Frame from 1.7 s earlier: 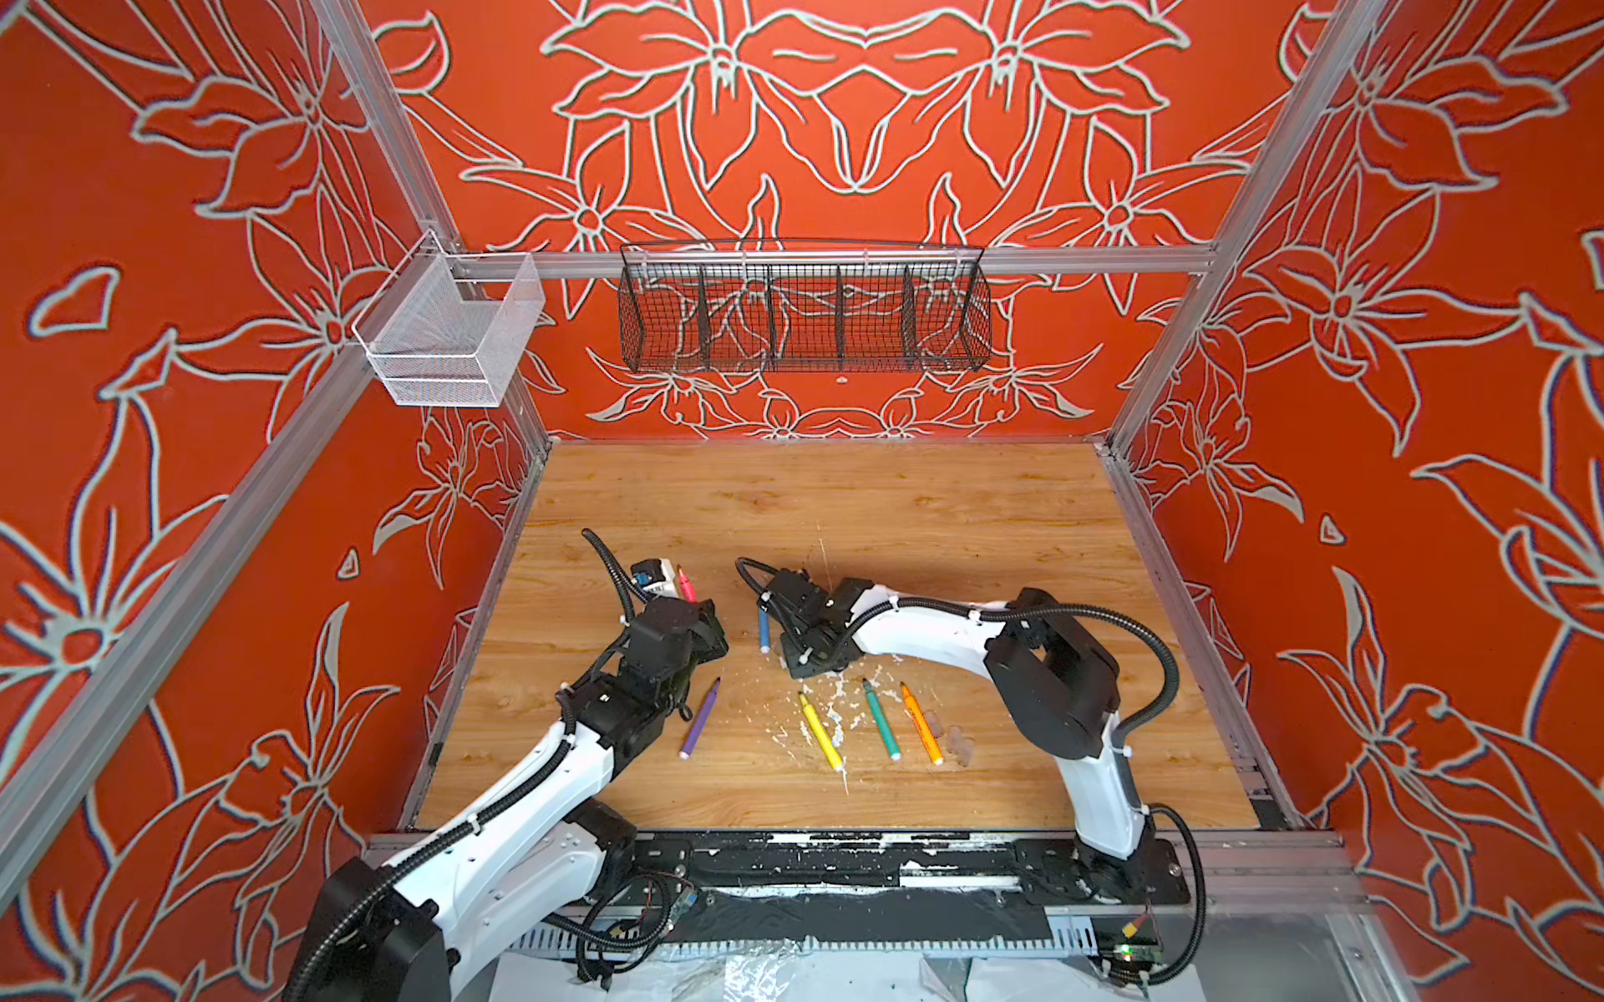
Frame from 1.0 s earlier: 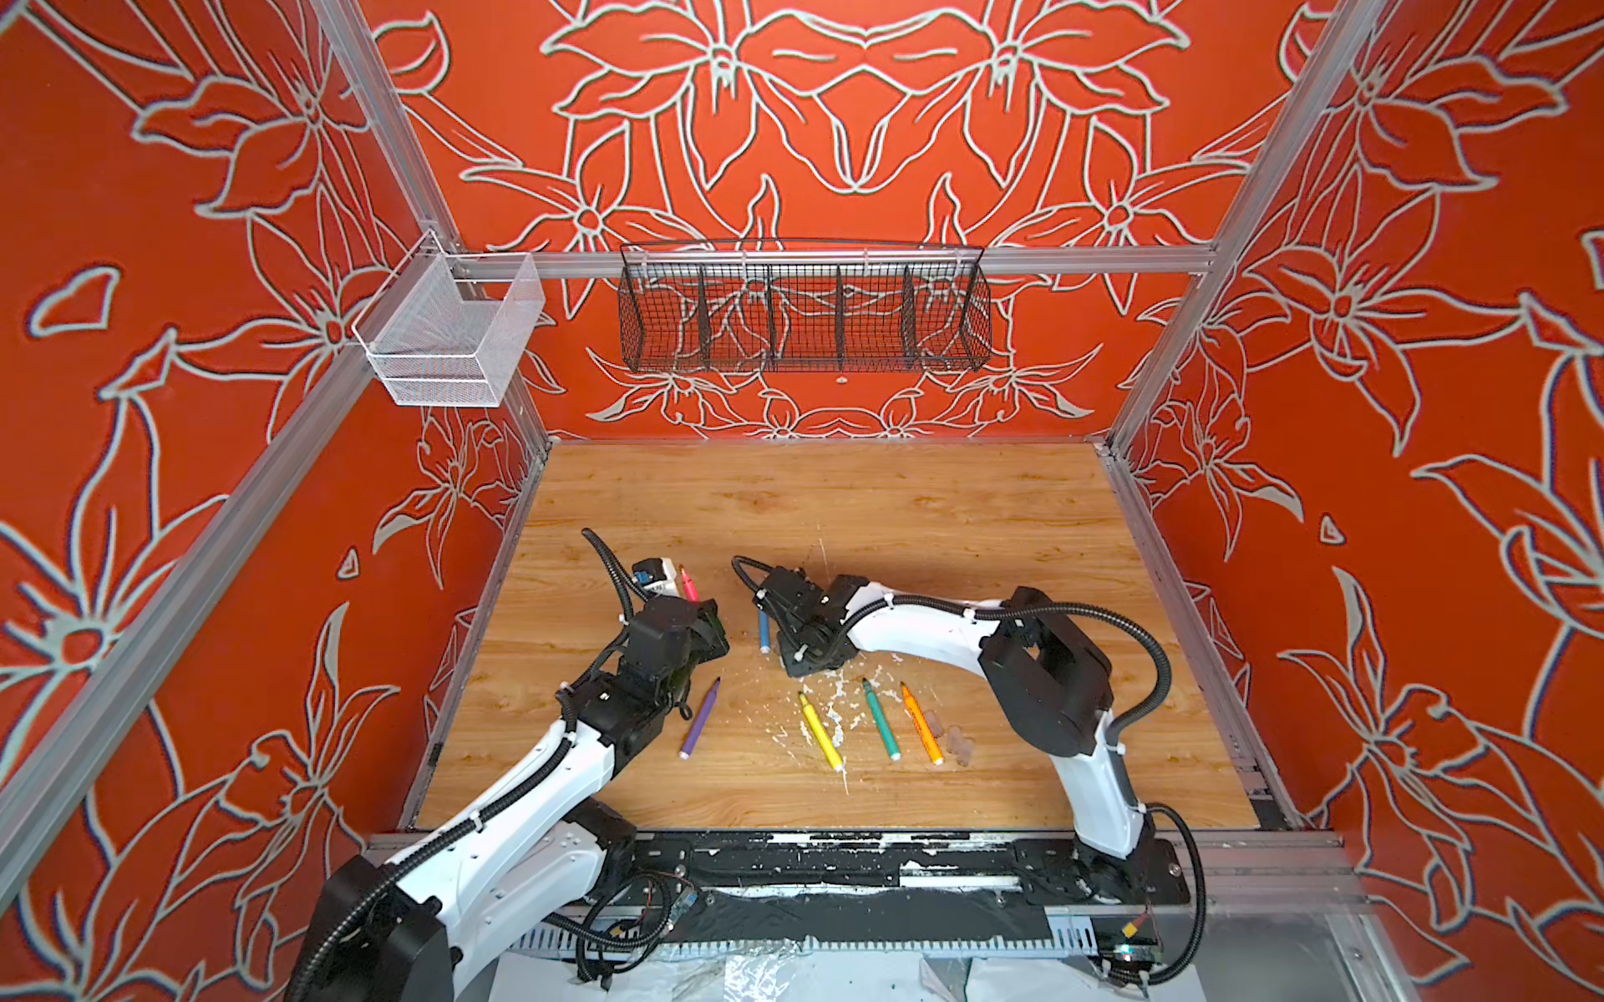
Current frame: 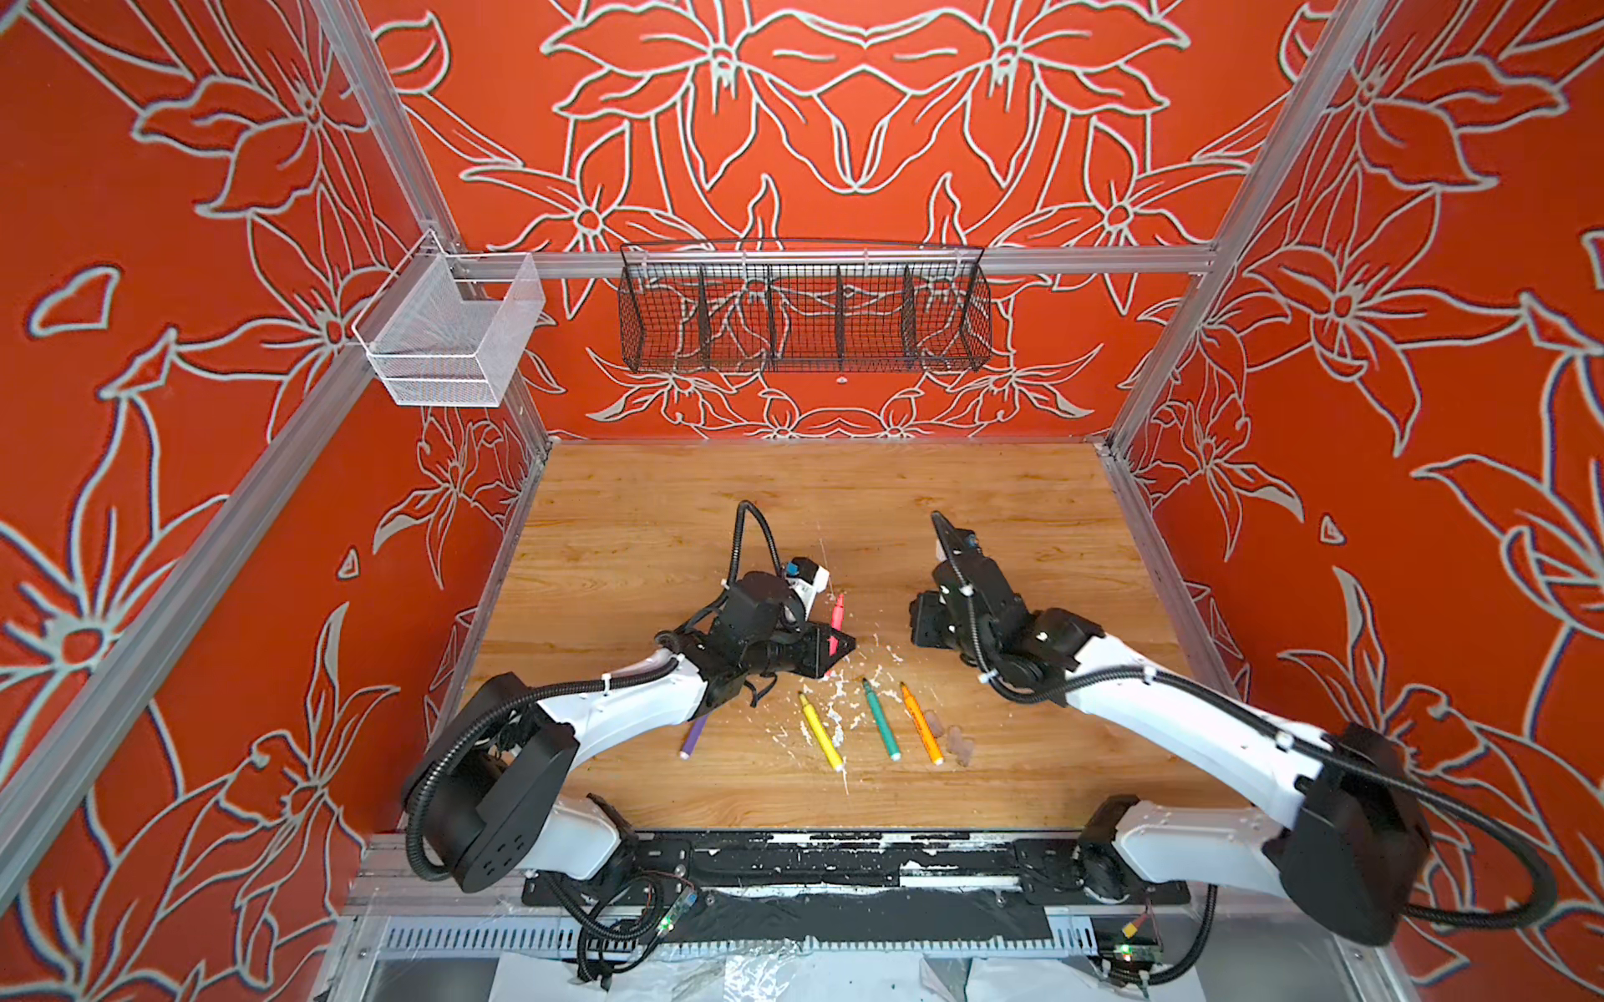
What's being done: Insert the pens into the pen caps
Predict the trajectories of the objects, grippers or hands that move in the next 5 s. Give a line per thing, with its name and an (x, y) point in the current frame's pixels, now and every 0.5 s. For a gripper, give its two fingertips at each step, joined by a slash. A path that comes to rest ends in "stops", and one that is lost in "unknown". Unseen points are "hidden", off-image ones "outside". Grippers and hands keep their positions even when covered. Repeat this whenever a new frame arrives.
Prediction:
pink pen: (837, 624) (858, 634) (875, 649) (885, 654) (880, 654) (867, 648) (853, 644) (857, 644) (875, 651) (885, 654) (870, 651)
left gripper: (830, 644)/(850, 641) (853, 658)/(873, 652) (870, 671)/(890, 664) (880, 679)/(900, 671) (875, 676)/(895, 669) (862, 670)/(883, 662) (847, 667)/(868, 657) (850, 667)/(870, 657) (869, 676)/(889, 665) (877, 681)/(897, 671) (865, 676)/(885, 666)
right gripper: (915, 631)/(917, 639) (911, 600)/(913, 610) (900, 591)/(902, 601) (895, 596)/(897, 606) (887, 601)/(890, 611) (873, 601)/(875, 611) (855, 607)/(861, 620) (856, 612)/(864, 631) (884, 601)/(886, 624) (892, 596)/(897, 621) (875, 591)/(882, 614)

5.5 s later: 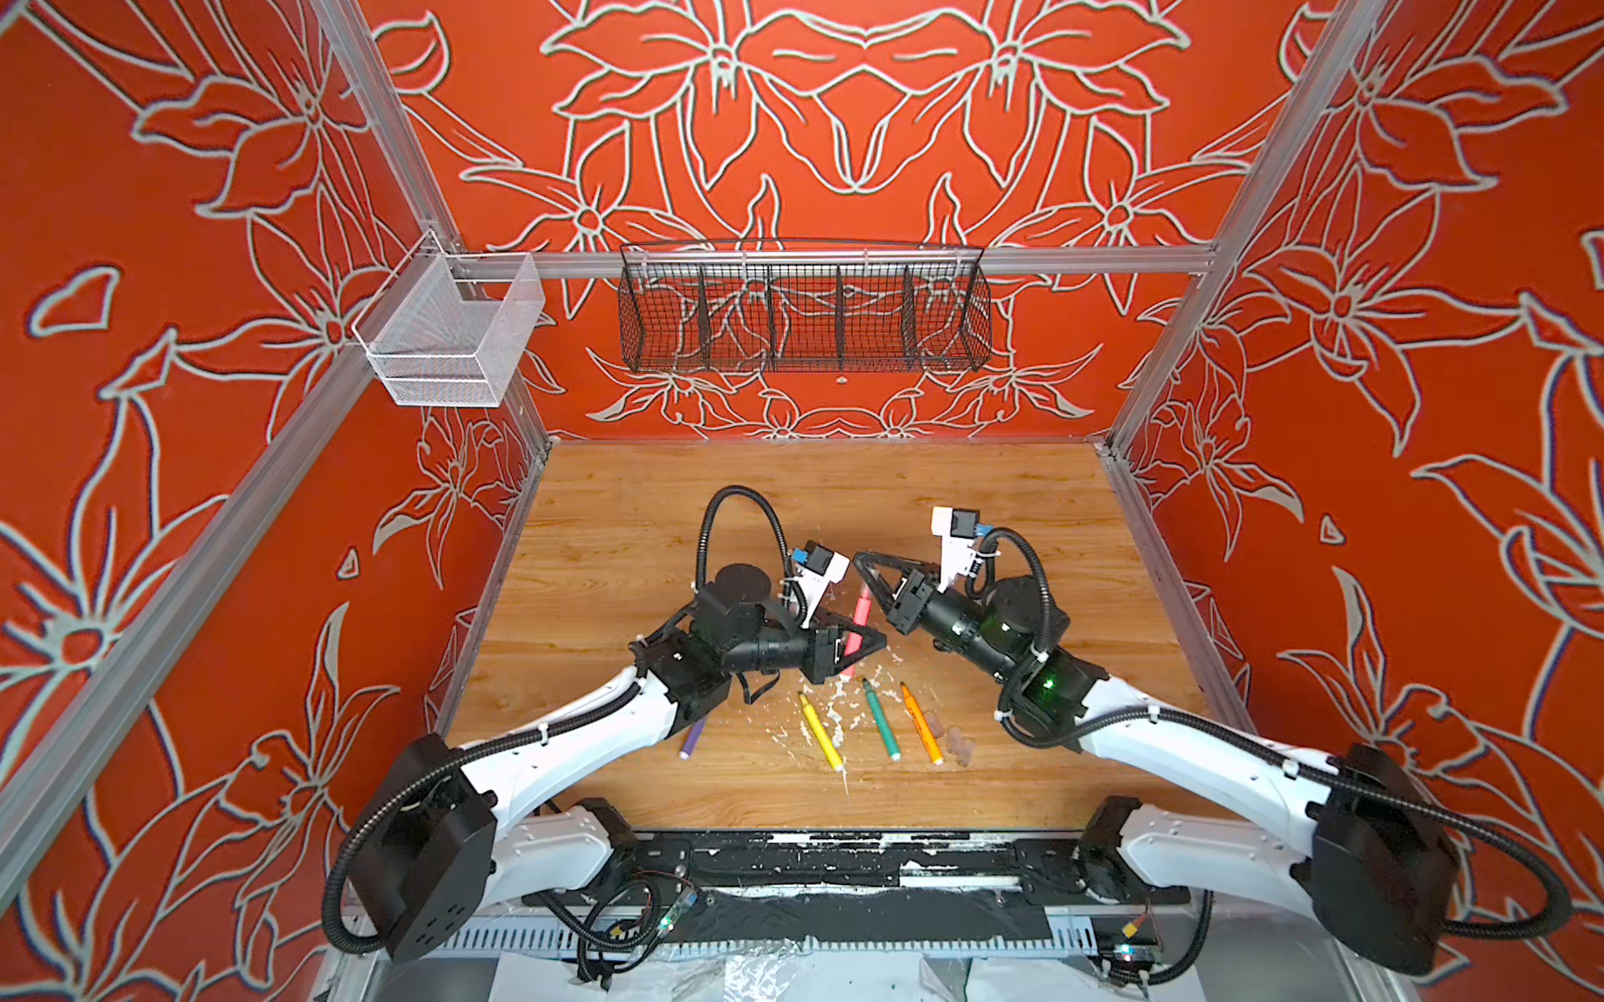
pink pen: (857, 621) (837, 594) (797, 560) (752, 571) hidden (747, 629) stops
clear pinkish pen cap: (867, 584) (850, 554) (802, 514) (747, 536) hidden hidden hidden (747, 599) stops
left gripper: (855, 646)/(877, 639) (835, 616)/(860, 606) (795, 570)/(818, 562) (748, 602)/(767, 598) (745, 631)/(760, 629) (739, 631)/(754, 629) (739, 634)/(762, 631) (717, 639)/(739, 634) (689, 719)/(710, 716) (698, 722)/(719, 720) (709, 726)/(728, 725)
right gripper: (855, 556)/(865, 576) (842, 526)/(847, 546) (832, 580)/(843, 611) (873, 604)/(883, 637) (888, 608)/(898, 643) stops

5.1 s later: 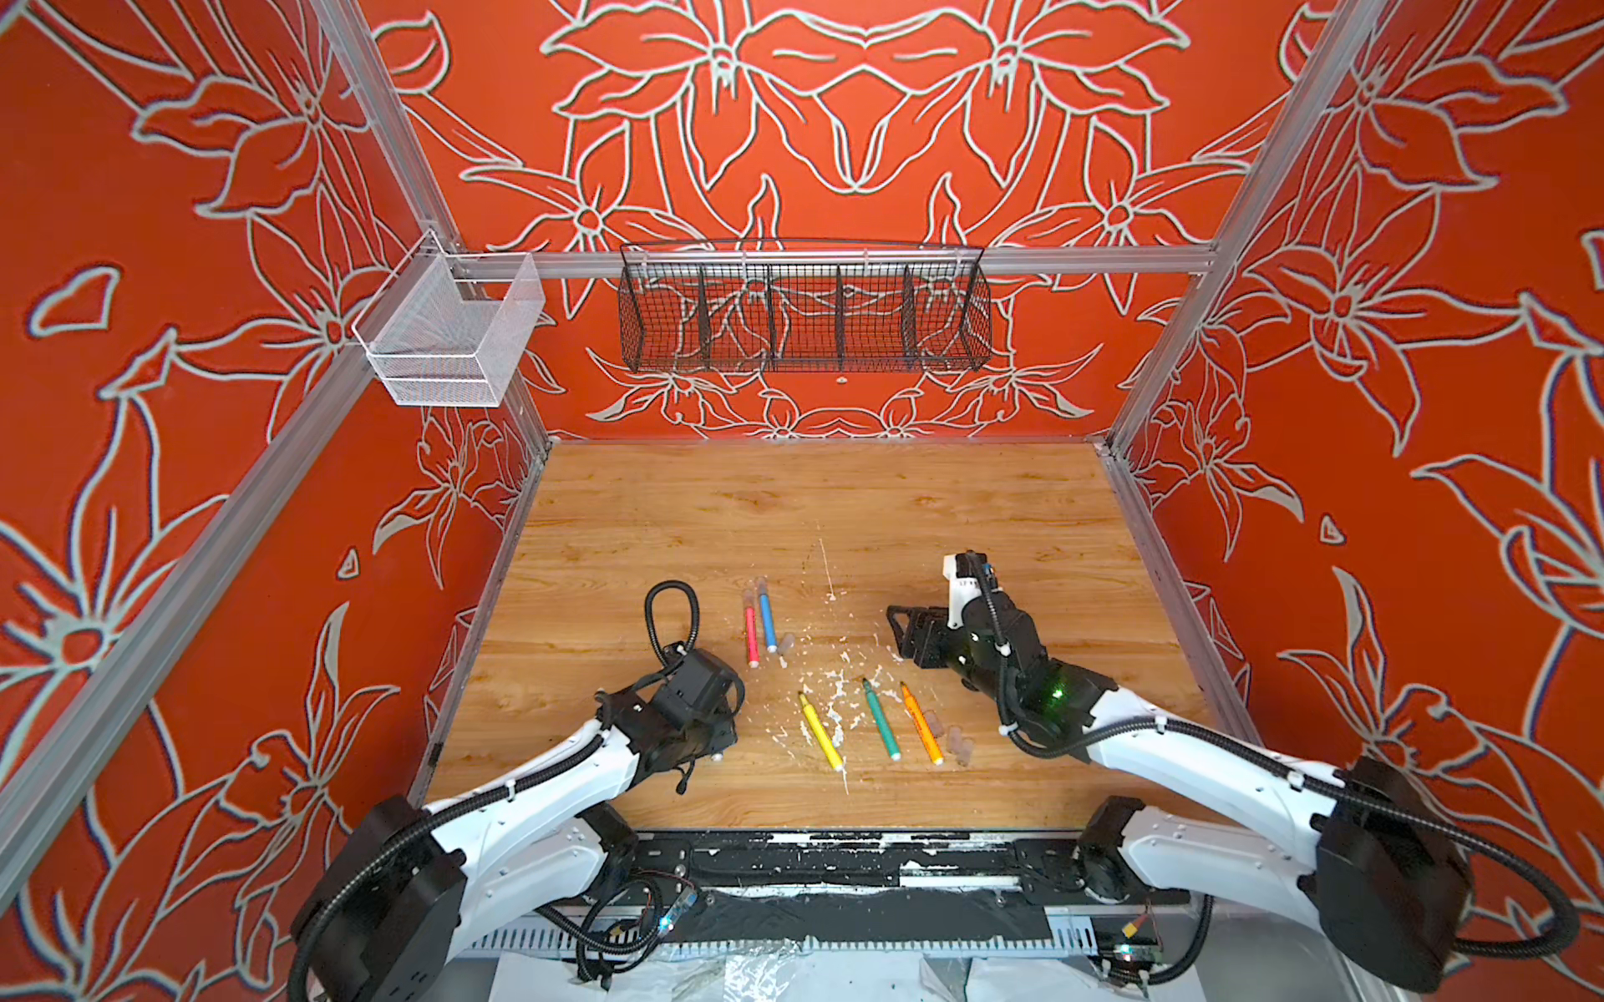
purple pen: hidden hidden hidden hidden (832, 615) (858, 638) (866, 645) (868, 643) (870, 640) (858, 628) (820, 607)
left gripper: (712, 726)/(729, 726) (739, 720)/(757, 718) (761, 707)/(778, 702) (778, 662)/(793, 657) (816, 640)/(832, 633) (842, 659)/(859, 647) (852, 664)/(870, 652) (855, 664)/(874, 653) (857, 663)/(877, 653) (845, 651)/(865, 641) (808, 630)/(828, 621)
right gripper: (887, 609)/(897, 644) (887, 607)/(898, 643) (888, 606)/(900, 641) (893, 603)/(903, 641) (893, 602)/(904, 639) (882, 608)/(895, 640) (874, 614)/(888, 643) (870, 619)/(886, 647) (866, 621)/(884, 649) (863, 620)/(880, 647) (847, 623)/(866, 644)

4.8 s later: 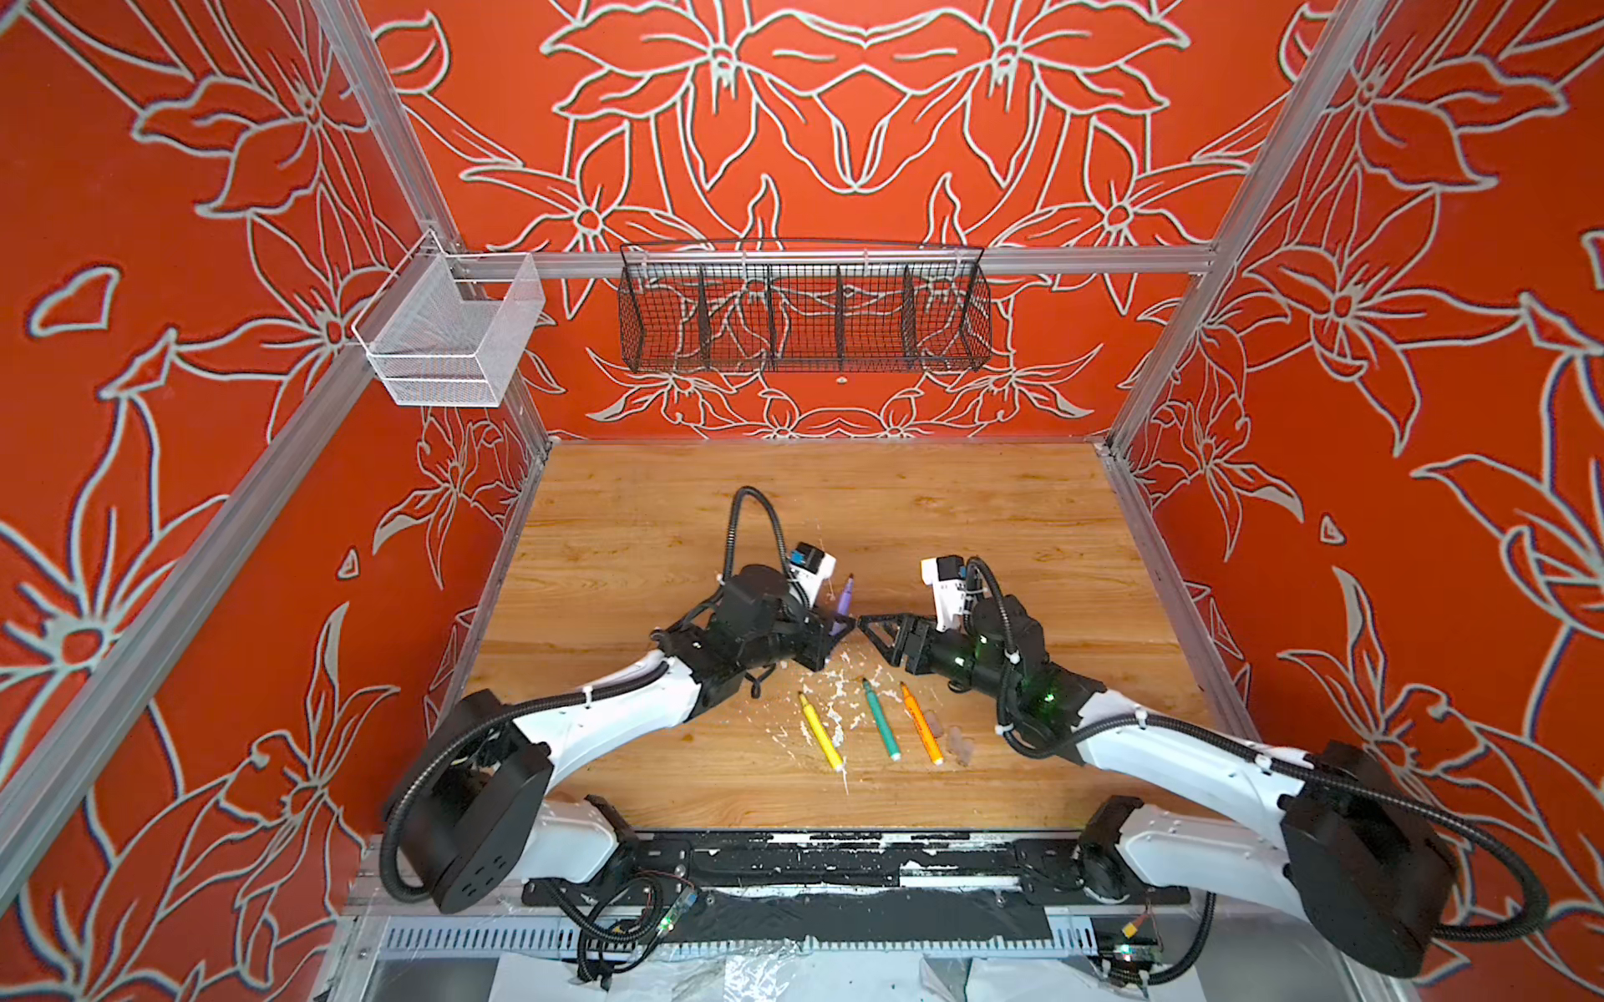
purple pen: (840, 611) (790, 602) (741, 592) (708, 587) (699, 589) (697, 591) (697, 591) (697, 591) (706, 593) (754, 600) (817, 609)
left gripper: (827, 636)/(847, 626) (781, 622)/(801, 614) (734, 607)/(755, 601) (703, 600)/(723, 595) (694, 601)/(714, 596) (692, 601)/(712, 596) (692, 602)/(712, 597) (692, 603)/(712, 598) (701, 605)/(721, 601) (749, 613)/(769, 610) (809, 626)/(829, 622)
right gripper: (860, 619)/(877, 644) (829, 630)/(848, 644) (798, 642)/(819, 644) (777, 648)/(800, 643) (773, 648)/(797, 643) (778, 656)/(799, 651) (779, 658)/(797, 654) (779, 657)/(794, 654) (788, 655)/(801, 653) (837, 643)/(848, 644) (901, 611)/(903, 619)

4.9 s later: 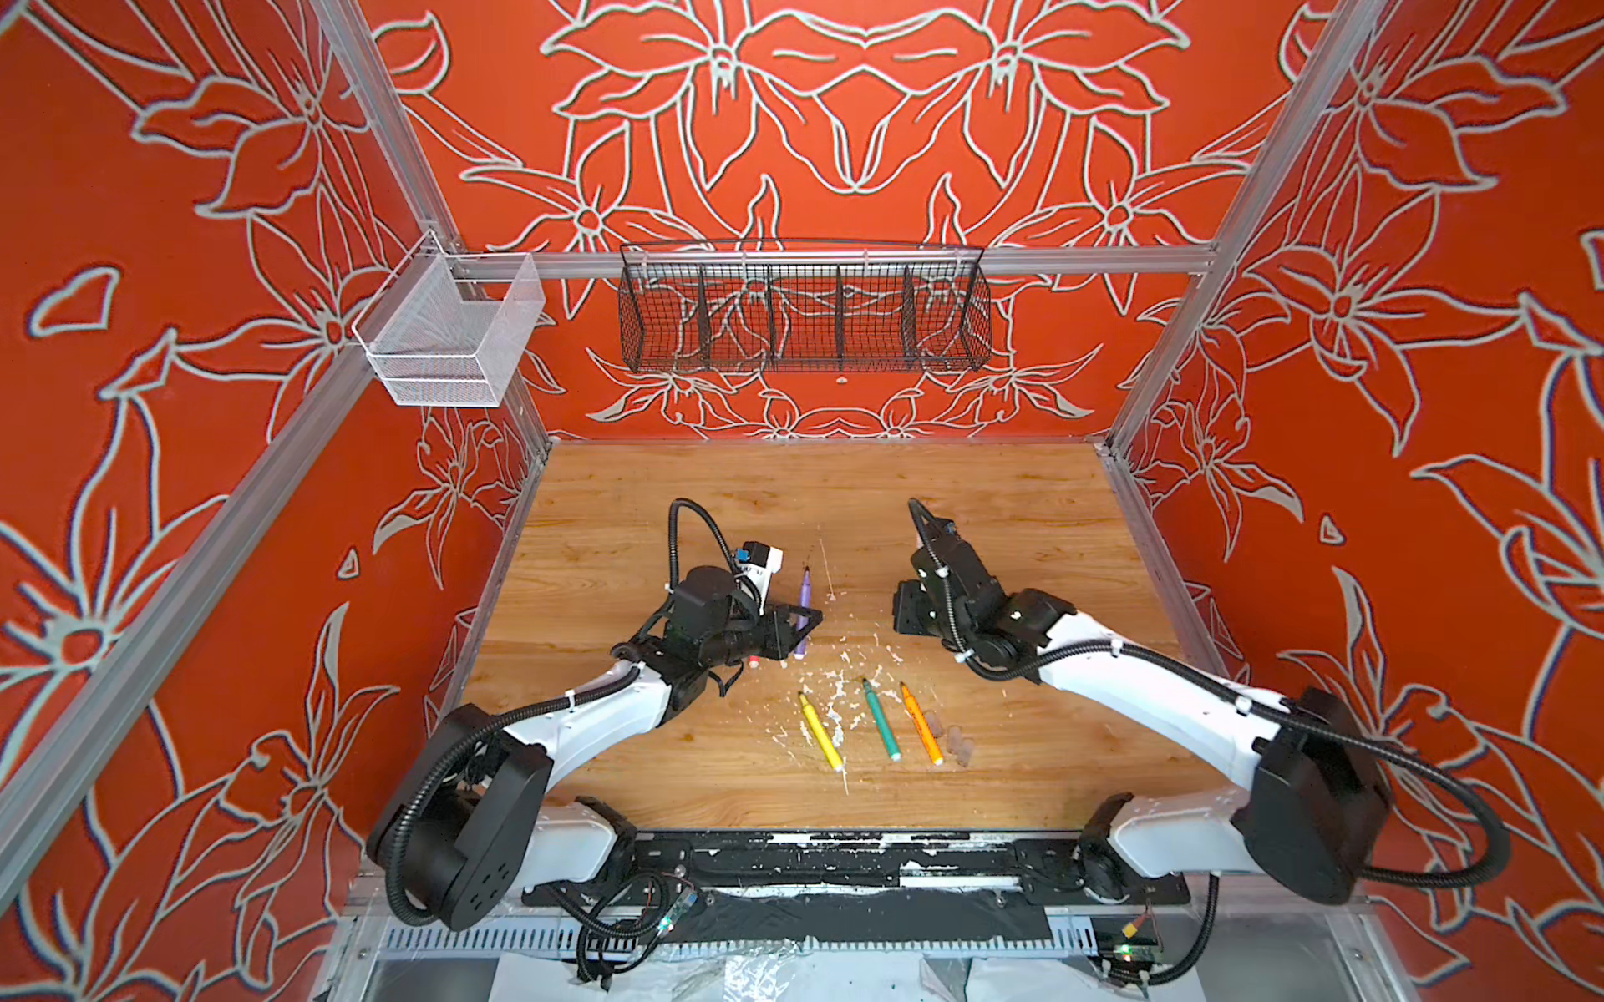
purple pen: (805, 604) (865, 631) (867, 634) (870, 636) (862, 633) (850, 634) (835, 641) (826, 641) (829, 635) (854, 642) (860, 644)
clear pen cap: hidden hidden hidden hidden (872, 591) (861, 596) (841, 605) (834, 598) (838, 592) (866, 605) (871, 609)
left gripper: (797, 619)/(817, 616) (857, 654)/(877, 646) (857, 656)/(877, 649) (860, 661)/(880, 651) (852, 658)/(872, 649) (842, 655)/(862, 647) (828, 658)/(848, 651) (819, 655)/(839, 647) (823, 648)/(843, 640) (847, 660)/(867, 651) (851, 665)/(871, 655)
right gripper: (897, 619)/(900, 626) (915, 579)/(917, 589) (895, 569)/(895, 579) (882, 574)/(882, 584) (873, 579)/(873, 589) (859, 584)/(859, 594) (836, 599)/(837, 610) (816, 611)/(827, 628) (858, 580)/(869, 603) stops

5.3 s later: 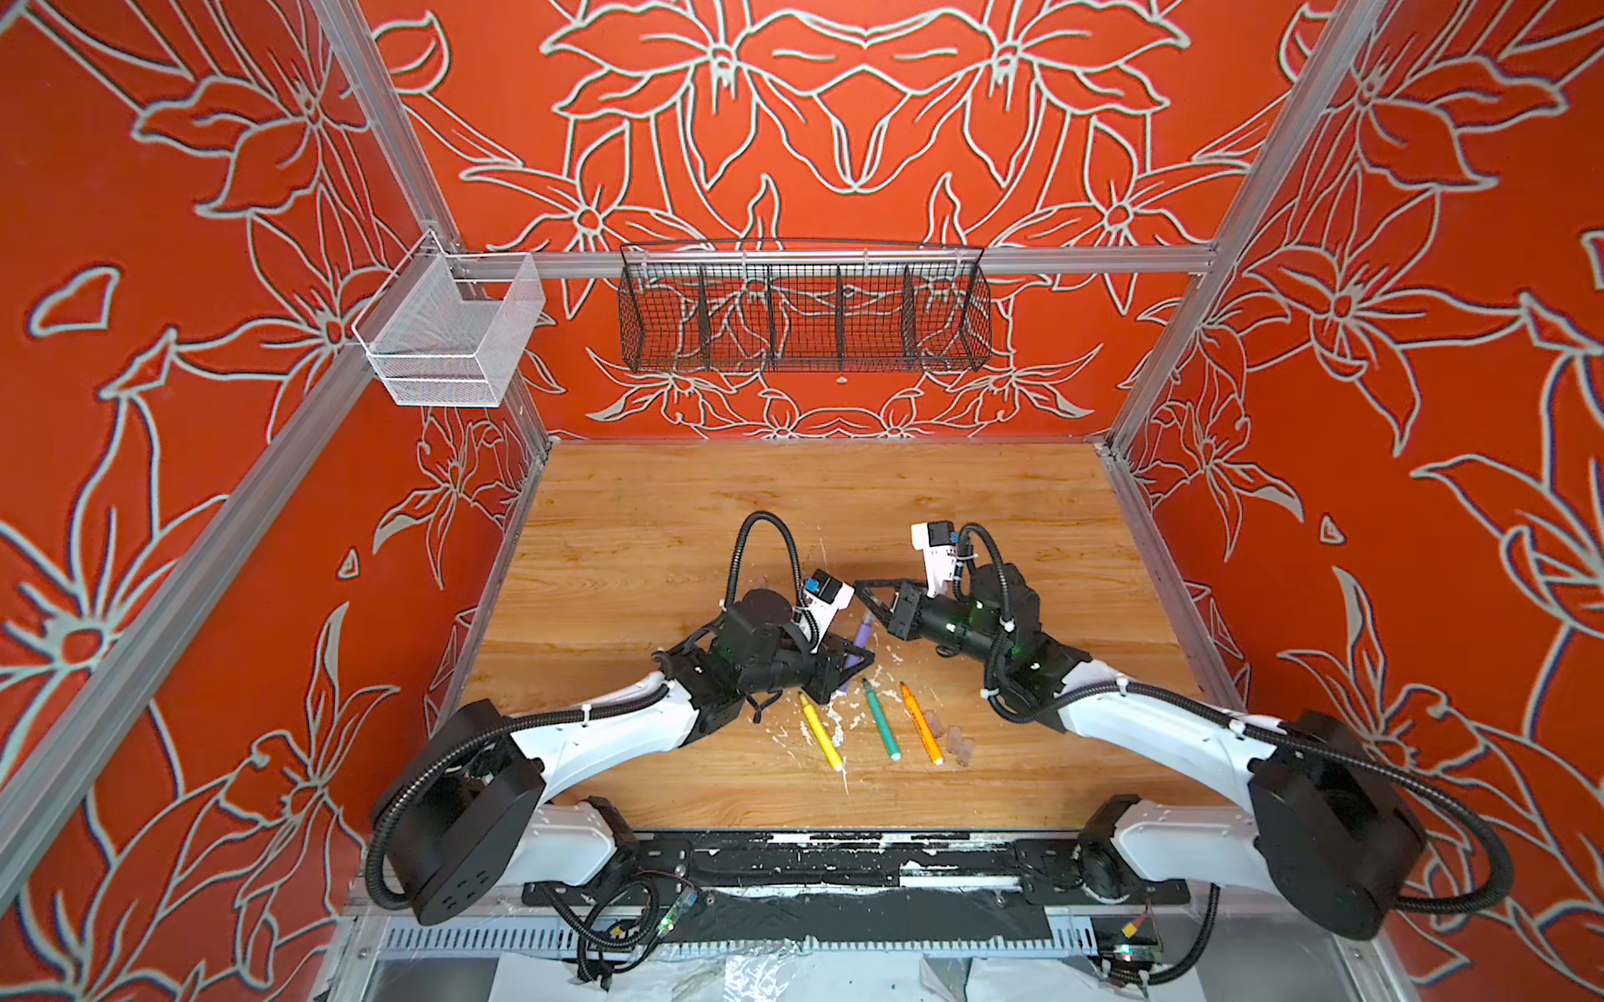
purple pen: (860, 644) (862, 606) (842, 584) (837, 582) (830, 581) hidden hidden hidden hidden (742, 639) (749, 636)
clear pen cap: (870, 609) (872, 569) (852, 546) (848, 544) (843, 545) hidden hidden hidden hidden hidden hidden
left gripper: (850, 666)/(870, 656) (855, 624)/(875, 614) (835, 601)/(855, 594) (829, 599)/(849, 590) (822, 594)/(844, 584) (779, 608)/(800, 600) (713, 636)/(731, 630) (709, 641)/(726, 636) (722, 640)/(738, 636) (734, 639)/(749, 636) (737, 639)/(759, 634)
right gripper: (857, 584)/(867, 604) (860, 536)/(867, 559) (840, 519)/(847, 539) (838, 517)/(845, 539) (836, 524)/(845, 548) (867, 549)/(876, 578) (922, 582)/(929, 618) (931, 590)/(938, 628) stops

